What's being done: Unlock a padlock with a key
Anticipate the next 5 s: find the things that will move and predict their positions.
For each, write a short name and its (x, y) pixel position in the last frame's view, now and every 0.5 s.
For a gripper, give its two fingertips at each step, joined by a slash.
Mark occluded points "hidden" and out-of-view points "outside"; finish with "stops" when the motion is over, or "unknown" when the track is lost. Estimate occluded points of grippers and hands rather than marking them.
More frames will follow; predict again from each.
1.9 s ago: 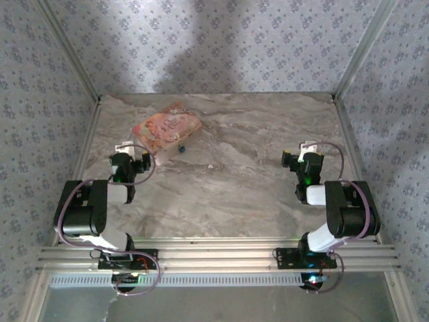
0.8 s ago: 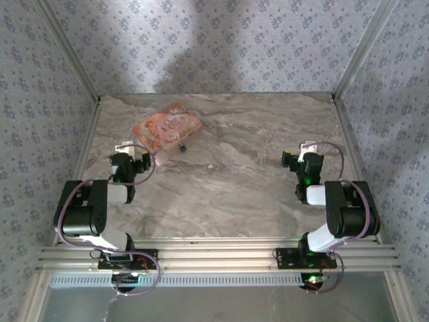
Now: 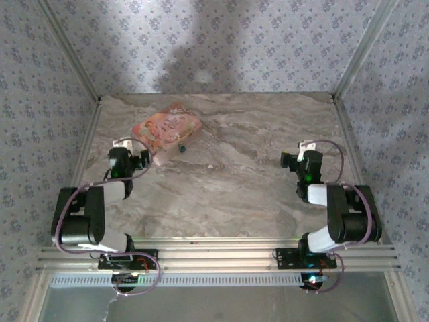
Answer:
pink illustrated box: (168, 134) (168, 134) (176, 132) (217, 144) (226, 151) (228, 147) (230, 138) (234, 130) stops
small blue padlock: (182, 149) (182, 149) (191, 145) (225, 165) (230, 173) (234, 168) (236, 158) (237, 150) (230, 153) stops
robot's left gripper: (119, 153)/(142, 150) (110, 141)/(124, 129) (153, 147)/(160, 138) (187, 153)/(195, 150) (186, 153)/(198, 151) (188, 165)/(197, 161) (195, 152)/(204, 148) (195, 139)/(205, 135) (174, 136)/(187, 132) (128, 171)/(144, 162) (105, 191)/(116, 180)
robot's right gripper: (288, 153)/(311, 153) (284, 130)/(306, 134) (269, 136)/(290, 141) (269, 137)/(291, 142) (263, 141)/(285, 146) (248, 153)/(263, 156) (249, 138)/(262, 141) (250, 131)/(264, 137) (252, 129)/(269, 136) (239, 161)/(257, 164) (226, 165)/(245, 165)

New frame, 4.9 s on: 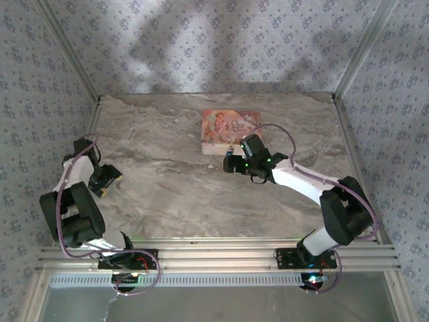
small silver key: (118, 184) (118, 184) (118, 186) (121, 186) (123, 186) hidden (180, 144) (188, 147) (196, 150) (200, 156) (200, 162)
robot's left gripper: (105, 191)/(116, 180) (110, 188)/(117, 182) (113, 185)/(118, 181) (117, 185)/(120, 182) (124, 176)/(124, 176) (151, 154)/(151, 154) (186, 143)/(186, 143) (193, 151)/(193, 150) (193, 151)/(193, 151) (192, 152)/(192, 152) (186, 152)/(191, 154)
robot's right gripper: (227, 165)/(245, 166) (226, 163)/(244, 162) (229, 161)/(247, 160) (233, 162)/(252, 161) (242, 162)/(261, 163) (236, 162)/(252, 163) (212, 166)/(224, 157) (193, 160)/(200, 148) (189, 157)/(193, 150) (193, 154)/(193, 154) (202, 167)/(202, 167)

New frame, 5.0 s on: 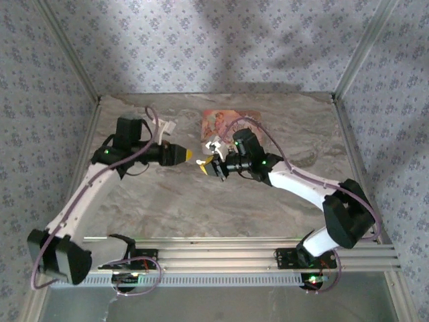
small silver key: (200, 162) (207, 167) (212, 169) (209, 164) (211, 156) (213, 154) (214, 153) (214, 152) hidden hidden hidden
robot's left gripper: (186, 152)/(191, 154) (200, 160)/(204, 165) (208, 169)/(209, 170) (207, 163)/(207, 164) (206, 152)/(206, 152) (211, 156)/(211, 156) (211, 154)/(211, 154) (200, 150)/(206, 151) (210, 151)/(216, 159) (231, 154)/(237, 164) (236, 151)/(241, 161)
robot's right gripper: (201, 167)/(201, 167) (209, 173)/(209, 173) (211, 176)/(211, 176) (217, 168)/(221, 163) (224, 147)/(229, 147) (214, 147)/(217, 149) (214, 147)/(214, 147) (217, 138)/(217, 138) (236, 146)/(236, 146) (242, 151)/(242, 151) (244, 153)/(244, 153)

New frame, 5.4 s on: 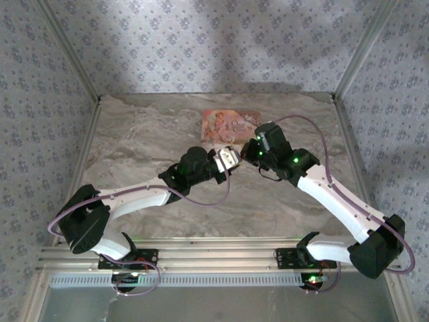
small silver key: hidden hidden hidden (225, 141) (222, 144) (223, 148) (225, 151) (225, 153) (226, 155) (229, 154) (230, 153)
robot's left gripper: (238, 156)/(239, 158) (237, 155)/(238, 155) (219, 142)/(219, 142) (218, 143)/(218, 143) (218, 145)/(218, 145) (221, 148)/(221, 149) (207, 137)/(210, 140) (223, 146)/(225, 149) (226, 146)/(227, 148) (227, 149)/(228, 150) (228, 151)/(228, 151)
robot's right gripper: (244, 151)/(244, 151) (241, 148)/(245, 151) (245, 131)/(253, 135) (230, 134)/(235, 134) (227, 140)/(232, 140) (226, 142)/(226, 142) (233, 139)/(233, 139) (228, 143)/(228, 143) stops

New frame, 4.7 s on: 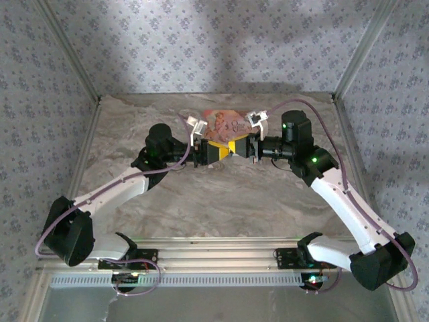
pink illustrated box: (232, 132) (232, 132) (232, 132) (232, 132) (232, 132) (232, 132) (231, 131) (230, 128) (230, 124) (227, 118) (227, 117)
small blue padlock: (231, 152) (231, 152) (231, 152) hidden hidden hidden hidden hidden hidden hidden (224, 138)
robot's left gripper: (227, 149)/(228, 150) (228, 151)/(228, 151) (217, 154)/(217, 154) (199, 164)/(199, 164) (194, 171)/(194, 171) (193, 174)/(193, 174) (192, 177)/(192, 177) (192, 179)/(192, 179) stops
robot's right gripper: (230, 144)/(230, 144) (230, 144)/(230, 144) (229, 143)/(235, 140) (227, 151)/(238, 151) (225, 161)/(236, 162) (225, 157)/(236, 158) (224, 153)/(236, 154) (227, 148)/(232, 148) (226, 146)/(234, 146) (227, 146)/(227, 146) (227, 144)/(232, 144)

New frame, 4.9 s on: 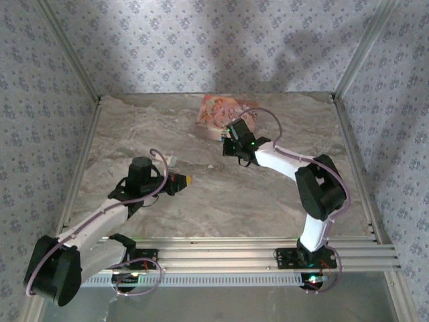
pink illustrated box: (227, 117) (227, 117) (229, 120) (232, 134) (238, 151) (244, 154) (239, 150) (231, 146) stops
small blue padlock: (223, 138) (226, 137) (225, 138) (221, 151) (227, 169) (236, 173) (234, 171) (228, 168) hidden hidden hidden
robot's left gripper: (189, 178)/(189, 178) (190, 180)/(190, 180) (191, 179)/(191, 179) (190, 177)/(190, 177) (189, 181)/(189, 181) (191, 183)/(191, 183) (191, 184)/(191, 184) (190, 184)/(190, 184) (194, 182)/(194, 182) (194, 184)/(195, 184) (191, 188)/(191, 188)
robot's right gripper: (229, 146)/(230, 146) (219, 123)/(228, 122) (226, 123)/(233, 123) (224, 141)/(230, 140) (238, 164)/(245, 161) (274, 160)/(288, 164) (266, 147)/(276, 149) (262, 140)/(275, 140) (227, 169)/(241, 169) (221, 170)/(232, 171) (225, 168)/(236, 169)

